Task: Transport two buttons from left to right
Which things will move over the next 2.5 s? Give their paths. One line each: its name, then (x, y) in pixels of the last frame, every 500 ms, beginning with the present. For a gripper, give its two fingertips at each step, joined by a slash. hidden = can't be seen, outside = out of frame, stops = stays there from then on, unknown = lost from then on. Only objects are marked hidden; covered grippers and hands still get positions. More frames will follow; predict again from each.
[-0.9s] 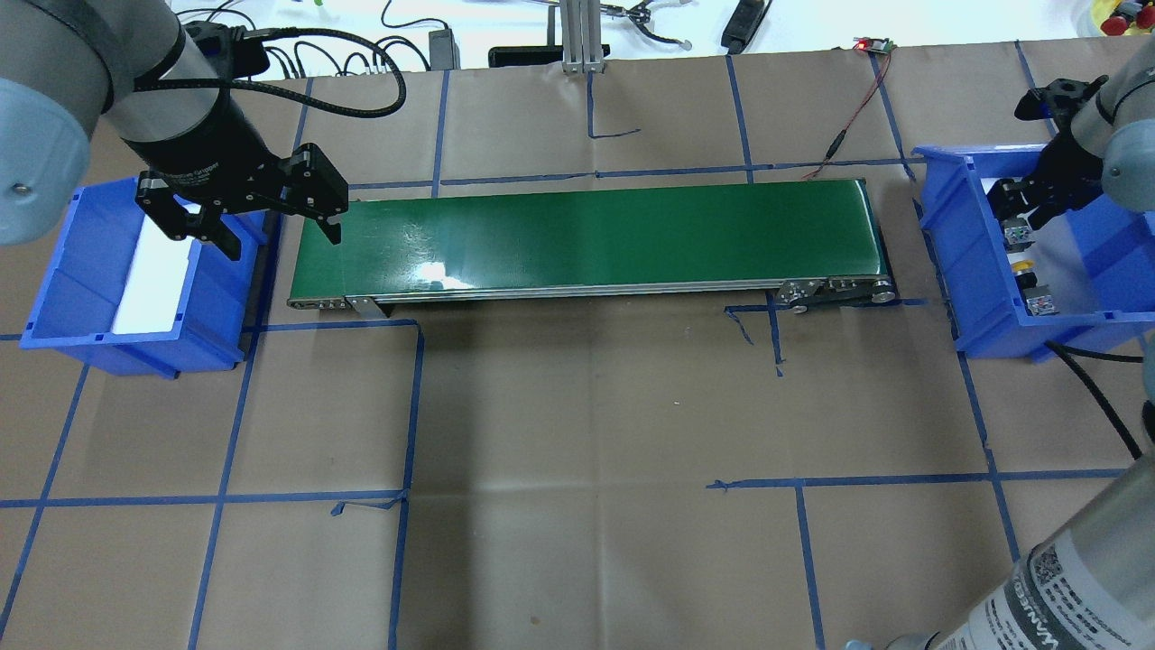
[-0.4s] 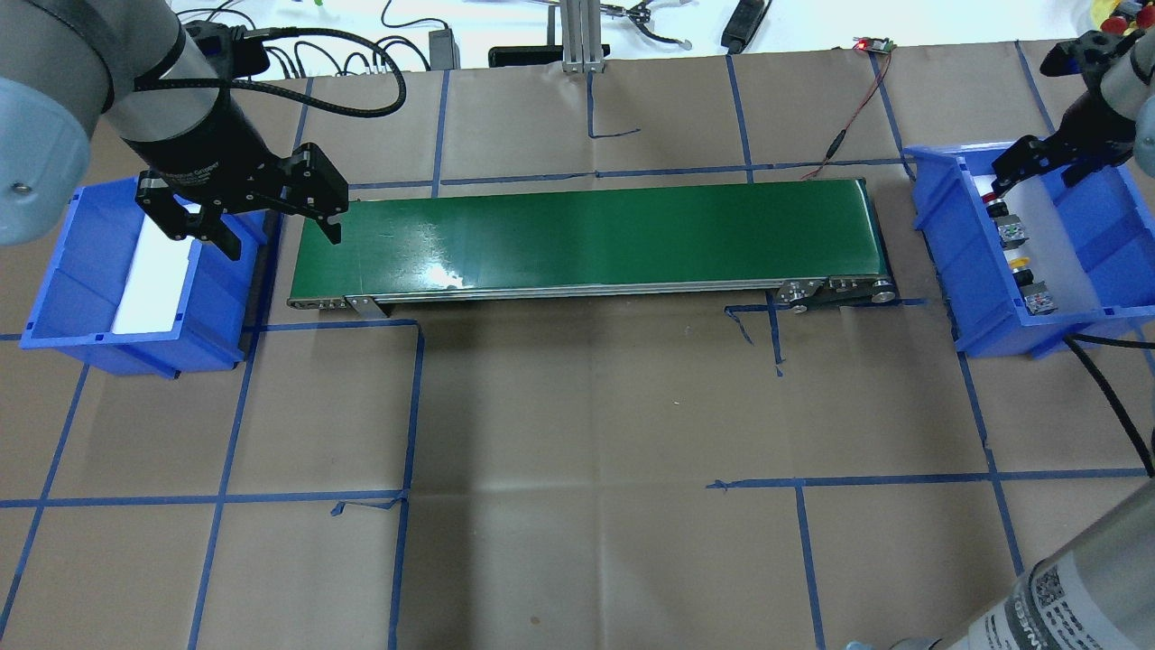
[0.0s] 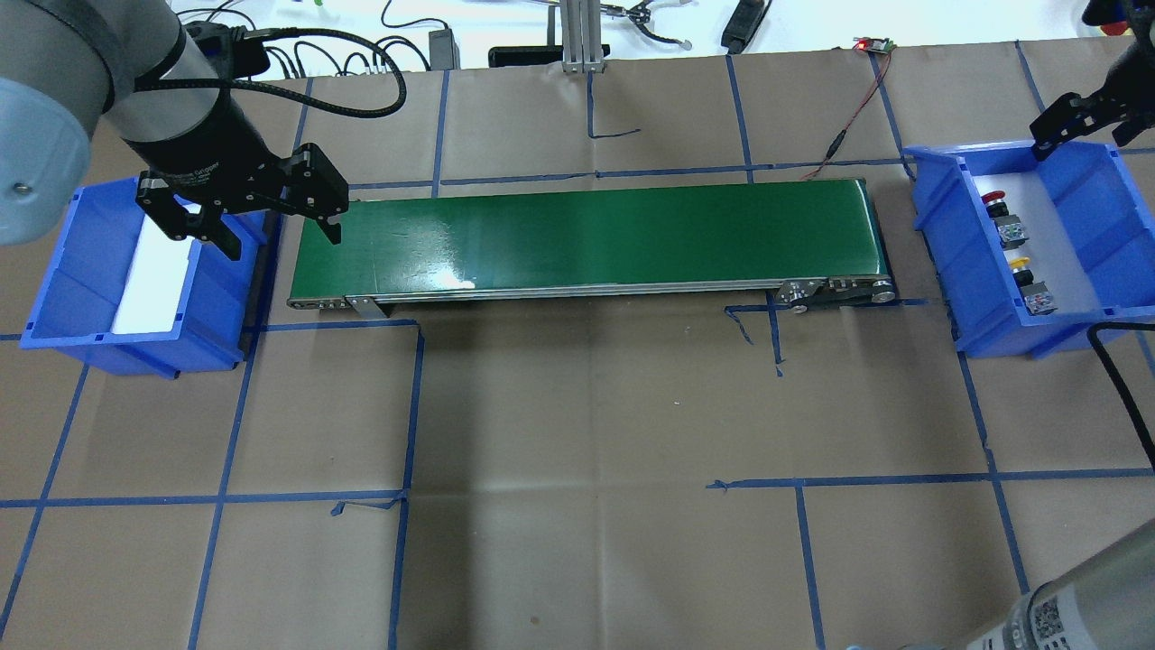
robot's right gripper: (1039, 153)/(1114, 141) (976, 119)/(1066, 116) (843, 154)/(941, 158) (765, 206)/(863, 209) (755, 221)/(852, 223) (756, 222)/(852, 223)

